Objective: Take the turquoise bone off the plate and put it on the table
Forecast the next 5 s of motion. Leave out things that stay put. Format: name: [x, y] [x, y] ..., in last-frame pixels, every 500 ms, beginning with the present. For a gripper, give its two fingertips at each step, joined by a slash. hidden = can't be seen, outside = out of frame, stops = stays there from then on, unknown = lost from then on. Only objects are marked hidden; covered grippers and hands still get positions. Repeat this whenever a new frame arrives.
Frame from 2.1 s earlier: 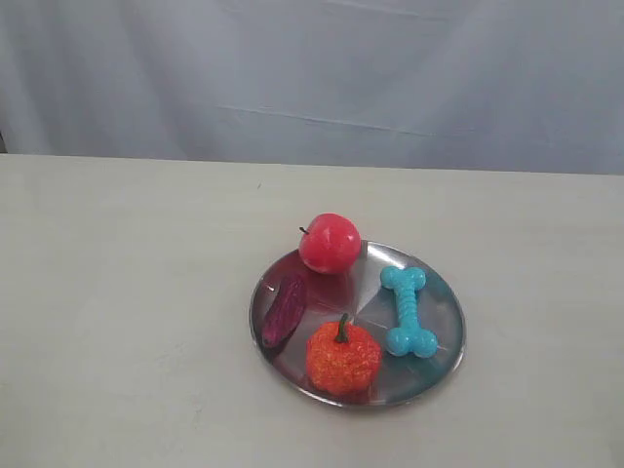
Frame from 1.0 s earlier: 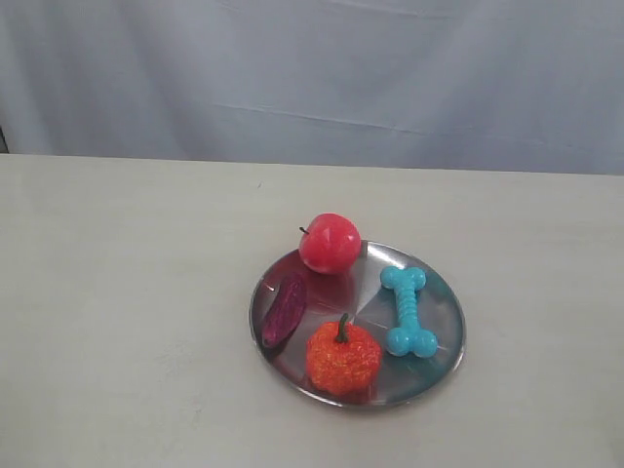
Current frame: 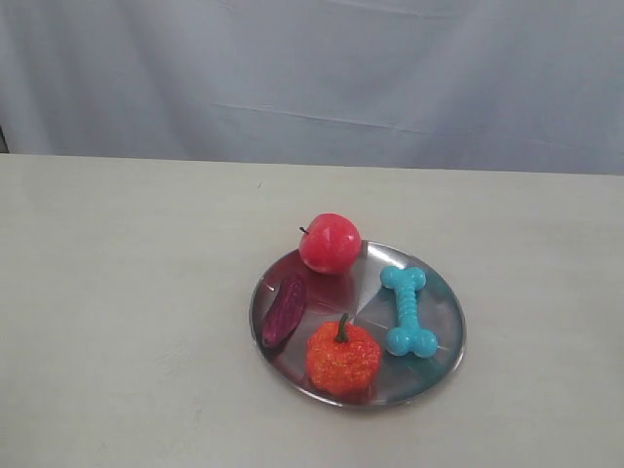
turquoise toy bone: [408, 311] [408, 311] [408, 311] [408, 311] [408, 311] [408, 311] [408, 311] [408, 311] [407, 311] [405, 301] [430, 261]
robot's right gripper: outside outside [472, 128]/[472, 128] [427, 257]/[445, 254] [371, 295]/[413, 285] [374, 294]/[418, 286] [380, 302]/[424, 295] [385, 300]/[420, 295] [382, 304]/[423, 298] [388, 311]/[412, 308] [404, 240]/[430, 234]

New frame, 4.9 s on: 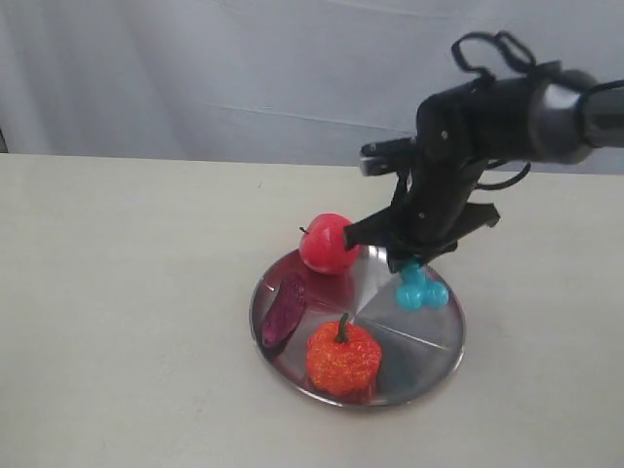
turquoise toy bone: [411, 263] [502, 250] [565, 253] [523, 314] [508, 322] stops
robot's right gripper: [392, 266]/[417, 261] [537, 183]/[569, 178] [543, 251]/[573, 249] [503, 313]/[529, 313] [494, 322]/[519, 322] [482, 308]/[528, 307] [511, 200]/[511, 200] [615, 131]/[615, 131] outside outside outside

